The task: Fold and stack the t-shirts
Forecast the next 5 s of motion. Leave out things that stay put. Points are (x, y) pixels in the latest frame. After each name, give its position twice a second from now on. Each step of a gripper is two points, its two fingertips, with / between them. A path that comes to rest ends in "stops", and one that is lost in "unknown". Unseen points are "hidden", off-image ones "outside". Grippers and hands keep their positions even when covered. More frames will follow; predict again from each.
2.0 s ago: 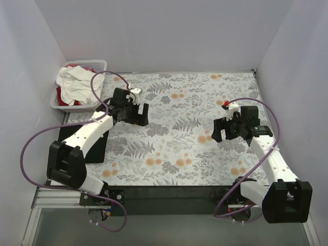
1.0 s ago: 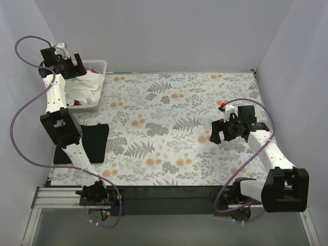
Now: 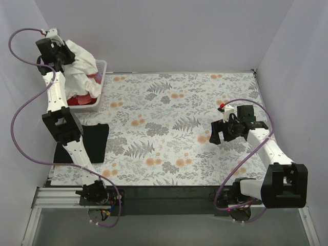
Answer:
white t-shirt: (80, 72) (111, 42) (150, 98) (156, 111) (156, 111) (164, 111) (186, 111) (195, 113) stops
robot's left gripper: (73, 55)/(75, 54) (101, 9)/(102, 9) (120, 63)/(128, 61) (128, 97)/(137, 98) (131, 106)/(142, 107) (127, 100)/(140, 99) (121, 98)/(133, 99) (127, 102)/(130, 102) (151, 102)/(158, 107) (154, 104)/(161, 109) (155, 105)/(159, 109)
robot's right gripper: (210, 140)/(223, 135) (210, 140)/(223, 135) (211, 137)/(224, 132) (204, 131)/(215, 126) (179, 118)/(188, 113) (176, 117)/(179, 116) (202, 110)/(202, 110) (230, 114)/(233, 114) (226, 120)/(233, 117) (204, 148)/(209, 143) (200, 149)/(202, 146)

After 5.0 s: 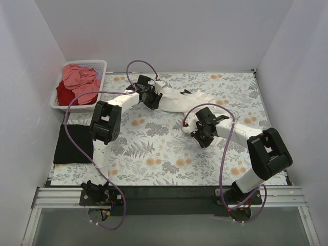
white t-shirt: (195, 113) (187, 115) (185, 116) (184, 116) (184, 116) (184, 116) (184, 116) (184, 116) (183, 115) (179, 112) (177, 99)
robot's left gripper: (156, 106)/(158, 108) (145, 116)/(146, 116) (130, 95)/(131, 95) (129, 100)/(137, 100) (126, 98)/(134, 99) (126, 102)/(134, 102) (127, 106)/(134, 106) (131, 105)/(136, 105) (132, 105)/(133, 105) (114, 84)/(115, 84) (115, 79)/(116, 78)
robot's right gripper: (202, 146)/(202, 146) (209, 140)/(209, 140) (225, 121)/(225, 121) (217, 119)/(222, 114) (220, 123)/(225, 120) (216, 125)/(222, 124) (217, 127)/(217, 126) (217, 126)/(217, 126) (217, 126)/(217, 126) (221, 118)/(221, 118) (225, 101)/(225, 101)

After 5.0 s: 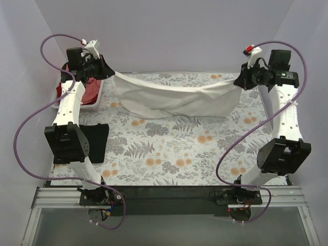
white t-shirt: (177, 98) (187, 71) (187, 98) (180, 131) (177, 143) (177, 140) (177, 136) (182, 127) (192, 115) stops
robot's left gripper: (114, 72)/(115, 72) (92, 37)/(93, 37) (54, 35)/(56, 36) (103, 76)/(104, 77) (126, 82)/(127, 82) (120, 85)/(130, 84) (134, 85)/(138, 86) (131, 94)/(137, 94) (128, 93)/(134, 92) (131, 84)/(135, 83) (129, 88)/(134, 88)
robot's right gripper: (235, 82)/(235, 82) (278, 46)/(278, 46) outside (257, 72)/(257, 72) (226, 86)/(226, 86) (223, 79)/(235, 72) (224, 117)/(228, 116) (227, 124)/(230, 122) (232, 94)/(235, 92) (182, 110)/(183, 106) (163, 139)/(164, 136)

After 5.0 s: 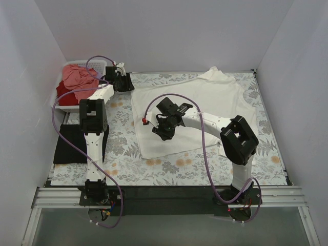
white t-shirt: (192, 115) (192, 115) (192, 115) (192, 116) (192, 117) (191, 117) (190, 119) (190, 120) (190, 120) (190, 120) (192, 123)
robot's left gripper: (129, 88)/(134, 88) (132, 87)/(132, 87) (129, 84)/(130, 84) (128, 83)/(132, 83) (130, 85)/(133, 84) (131, 90)/(133, 90) (127, 88)/(130, 88) (128, 82)/(136, 80) (137, 116)/(143, 121) (135, 148)/(141, 153) (133, 158)/(138, 163)
robot's right gripper: (163, 139)/(164, 136) (156, 146)/(157, 143) (156, 149)/(156, 146) (155, 150)/(156, 147) (149, 151)/(150, 148) (151, 157)/(152, 154) (146, 157)/(147, 155) (160, 119)/(163, 114) (236, 140)/(239, 137) (241, 158)/(244, 155) (246, 167)/(249, 163)

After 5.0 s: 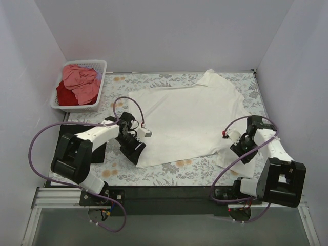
white t-shirt: (192, 123) (192, 123) (191, 124) (189, 126) stops
robot's left gripper: (132, 158)/(137, 164) (138, 147)/(143, 152) (131, 151)/(136, 155) (126, 136)/(132, 141) (134, 91)/(142, 94) (130, 88)/(139, 88) (130, 90)/(139, 90) (130, 90)/(139, 90) (129, 89)/(138, 90) (127, 88)/(136, 89) (125, 86)/(133, 86)
robot's right gripper: (244, 163)/(246, 159) (240, 149)/(242, 146) (235, 164)/(237, 160) (222, 151)/(224, 146) (227, 91)/(231, 89) (226, 86)/(233, 84) (225, 93)/(232, 91) (225, 88)/(232, 86) (225, 90)/(232, 88) (226, 90)/(230, 89) (225, 89)/(225, 89)

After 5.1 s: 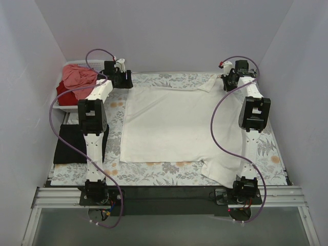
robot's left gripper: (125, 86)/(133, 86) (127, 90)/(133, 90) (130, 88)/(133, 88) (131, 88)/(132, 88) (128, 84)/(129, 84) (124, 83)/(124, 83) (124, 89)/(124, 89) (122, 92)/(123, 92) (123, 105)/(124, 105) (123, 104)/(123, 105) (123, 107)/(124, 107)
robot's right gripper: (225, 89)/(225, 89) (225, 89)/(225, 89) (225, 89)/(225, 89) (225, 89)/(225, 89) (227, 85)/(227, 85) (228, 86)/(228, 86) (230, 89)/(230, 89) (230, 94)/(230, 94) (232, 97)/(232, 97) (231, 101)/(231, 101) (230, 107)/(230, 107)

